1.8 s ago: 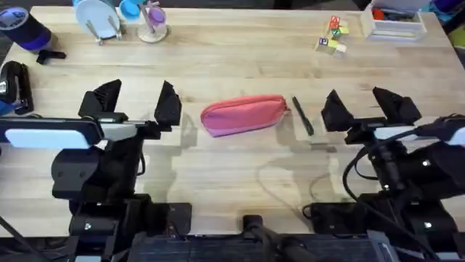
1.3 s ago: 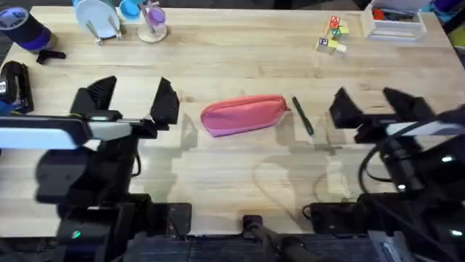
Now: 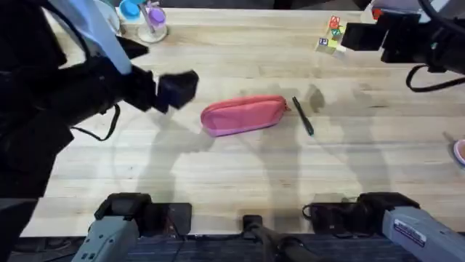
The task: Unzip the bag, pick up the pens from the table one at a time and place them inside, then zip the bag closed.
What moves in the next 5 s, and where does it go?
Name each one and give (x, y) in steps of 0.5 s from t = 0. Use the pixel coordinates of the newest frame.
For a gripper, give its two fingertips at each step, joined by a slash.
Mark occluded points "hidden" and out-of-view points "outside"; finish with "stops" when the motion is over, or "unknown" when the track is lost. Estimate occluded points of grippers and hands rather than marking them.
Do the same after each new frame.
robot's left gripper: (149, 49)/(190, 69) (185, 83)/(207, 122) (187, 81)/(206, 124) (193, 89)/(207, 126) (199, 87)/(211, 121) (207, 89)/(217, 119) (213, 105)/(215, 111) stops
robot's right gripper: (352, 32)/(396, 33) (352, 32)/(396, 33) (352, 32)/(396, 33) (352, 32)/(396, 33) (352, 32)/(396, 33) (352, 32)/(396, 33) (352, 32)/(396, 33) (322, 65)/(357, 56) (316, 80)/(344, 55) (311, 99)/(322, 66) (307, 102)/(312, 67)

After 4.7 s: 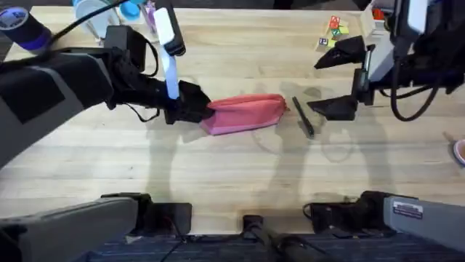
robot's right gripper: (308, 101)/(315, 67) (308, 105)/(313, 70) (301, 114)/(303, 84) (287, 123)/(285, 94) (282, 112)/(281, 103) (283, 106)/(283, 106) (286, 81)/(286, 81) (251, 87)/(251, 87) (217, 97)/(217, 97) (215, 109)/(207, 89) (224, 116)/(210, 79)

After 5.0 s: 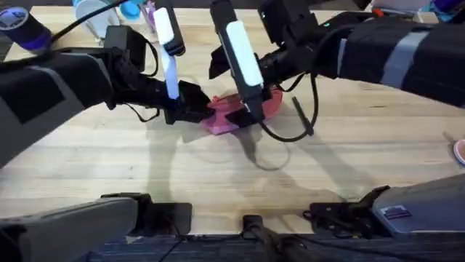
robot's left gripper: (214, 108)/(214, 108) (214, 108)/(214, 108) (214, 108)/(214, 108) (214, 108)/(214, 108) (210, 95)/(219, 122) (209, 89)/(219, 117) (206, 58)/(218, 94) (204, 53)/(216, 92) stops
robot's right gripper: (224, 116)/(210, 79) (229, 113)/(220, 77) (222, 86)/(223, 45) (237, 77)/(243, 38) (238, 80)/(244, 42) (241, 75)/(244, 53) (248, 74)/(248, 74) (248, 89)/(248, 89) (247, 99)/(247, 99) (248, 111)/(244, 94) (250, 117)/(243, 89)

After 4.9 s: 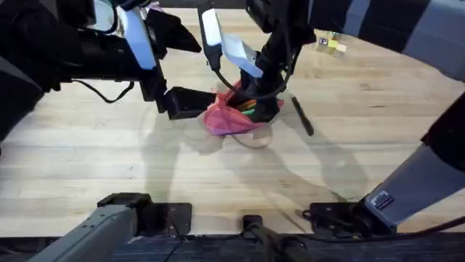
dark green pen: (303, 115) (303, 115) (303, 115) (303, 115) (303, 115) (303, 115) (303, 115) (303, 115) (303, 115) (304, 114) (308, 103)
robot's right gripper: (250, 117)/(243, 89) (251, 115)/(250, 87) (269, 98)/(274, 67) (298, 73)/(318, 49) (305, 83)/(327, 59) (310, 100)/(335, 82) (303, 106)/(327, 91) (296, 112)/(318, 100) (291, 107)/(315, 95) (300, 103)/(304, 101) (303, 102)/(303, 102)

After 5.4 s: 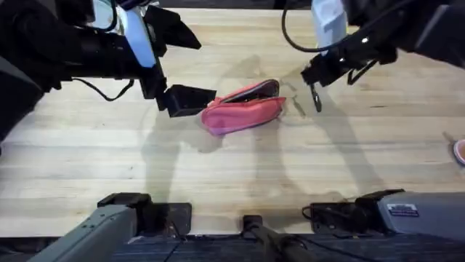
dark green pen: (312, 89) (302, 81) hidden hidden hidden hidden hidden hidden hidden hidden hidden
robot's left gripper: (201, 48)/(215, 90) (201, 48)/(215, 89) (201, 48)/(215, 89) (184, 51)/(201, 89) (164, 41)/(188, 83) (164, 41)/(188, 83) (162, 59)/(185, 97) (150, 67)/(171, 101) (165, 77)/(175, 109) (173, 89)/(179, 117) (174, 88)/(179, 117)
robot's right gripper: (308, 76)/(308, 76) (286, 74)/(286, 74) (259, 81)/(259, 81) (249, 89)/(249, 89) (242, 107)/(242, 107) (247, 116)/(232, 86) (244, 115)/(233, 82) (226, 86)/(236, 50) (215, 75)/(238, 48) (211, 75)/(235, 52) (209, 75)/(233, 52)

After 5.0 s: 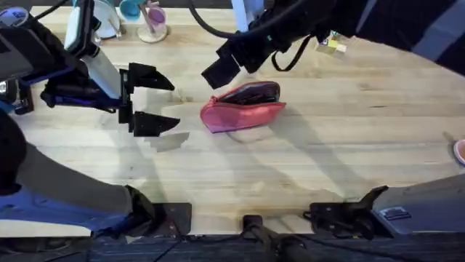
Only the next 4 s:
robot's left gripper: (174, 88)/(179, 117) (174, 88)/(179, 117) (174, 88)/(179, 117) (174, 88)/(178, 117) (174, 88)/(178, 117) (174, 88)/(178, 117) (174, 88)/(179, 117) (174, 88)/(179, 117) (200, 90)/(201, 119)
robot's right gripper: (209, 75)/(233, 52) (204, 85)/(229, 68) (202, 82)/(230, 71) (201, 94)/(228, 82) (200, 101)/(226, 91) (208, 98)/(218, 95) (211, 94)/(211, 94) (209, 88)/(209, 88) (209, 88)/(209, 88)

